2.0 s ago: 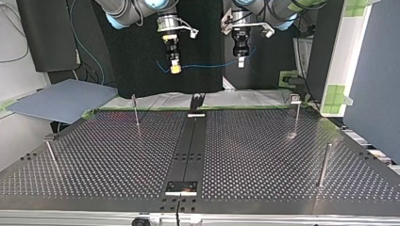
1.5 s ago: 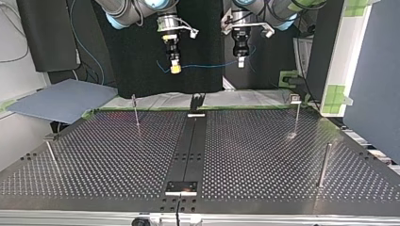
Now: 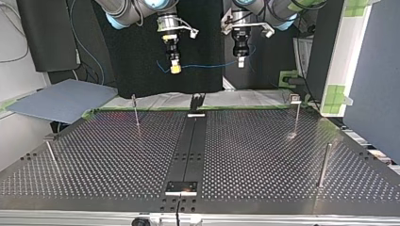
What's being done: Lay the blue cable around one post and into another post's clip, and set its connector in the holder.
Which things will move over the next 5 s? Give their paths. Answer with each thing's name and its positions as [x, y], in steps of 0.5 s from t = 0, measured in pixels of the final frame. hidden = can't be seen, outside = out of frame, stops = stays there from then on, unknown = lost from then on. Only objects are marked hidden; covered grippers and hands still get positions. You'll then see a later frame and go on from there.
blue cable: [219, 66] [219, 66] [219, 66] [219, 66] [219, 65] [219, 64] [219, 65] [217, 65] [216, 65] [217, 70] [219, 78]
robot's left gripper: [241, 66] [241, 66] [241, 66] [241, 66] [241, 66] [241, 66] [241, 66] [233, 63] [232, 59] [235, 66] [245, 80]
robot's right gripper: [176, 68] [176, 68] [176, 68] [176, 68] [176, 68] [177, 66] [178, 65] [178, 65] [178, 65] [176, 62] [171, 77]

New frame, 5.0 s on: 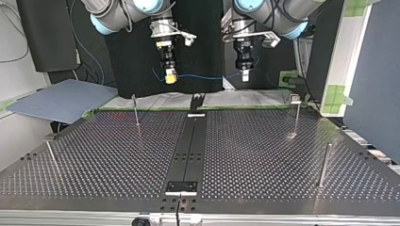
blue cable: [219, 78] [226, 88] [244, 96] [261, 107] [277, 121] [288, 134] [300, 146] [302, 150] [297, 154] [291, 151] [283, 150]
robot's left gripper: [245, 80] [261, 90] [282, 99] [308, 111] [341, 126] [358, 148] [395, 171] [390, 181] [375, 181] [363, 175] [350, 171]
robot's right gripper: [171, 77] [170, 93] [182, 100] [194, 109] [201, 124] [205, 129] [212, 137] [218, 143] stops

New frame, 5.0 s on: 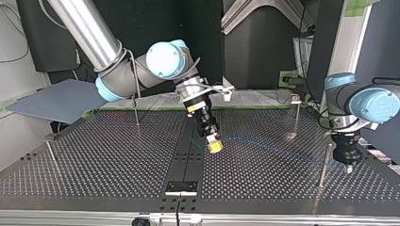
blue cable: [283, 150] [279, 149] [276, 148] [272, 147] [264, 148] [257, 148] [248, 144] [238, 139] [229, 135] [227, 125] [223, 119]
robot's left gripper: [350, 171] [340, 167] [335, 167] [331, 167] [327, 166] stops
robot's right gripper: [215, 143] [214, 139] [213, 136] [207, 129] [190, 122] [174, 116] [156, 109] [135, 97] [119, 89] [112, 72] [106, 63]

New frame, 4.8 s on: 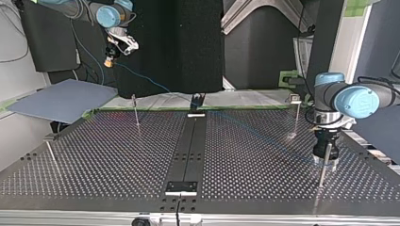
blue cable: [225, 117] [220, 122] [221, 123] [224, 122] [227, 123] [230, 123] [234, 123] [234, 123] [232, 124] stops
robot's left gripper: [326, 166] [325, 166] [325, 166] [325, 166] [322, 165] [318, 160] [317, 149] [326, 148] [331, 145] [333, 132] [375, 148]
robot's right gripper: [110, 62] [98, 70] [99, 73] [106, 77] [111, 81] [119, 81] [127, 81] [129, 81] [122, 81] [118, 81] [118, 81]

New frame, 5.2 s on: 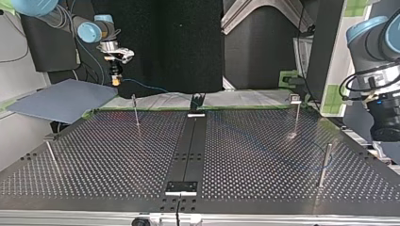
robot's left gripper: [398, 155] outside [395, 180] [374, 185] [353, 157] [341, 145] [335, 129] [330, 115] [334, 106] [334, 106] [325, 119]

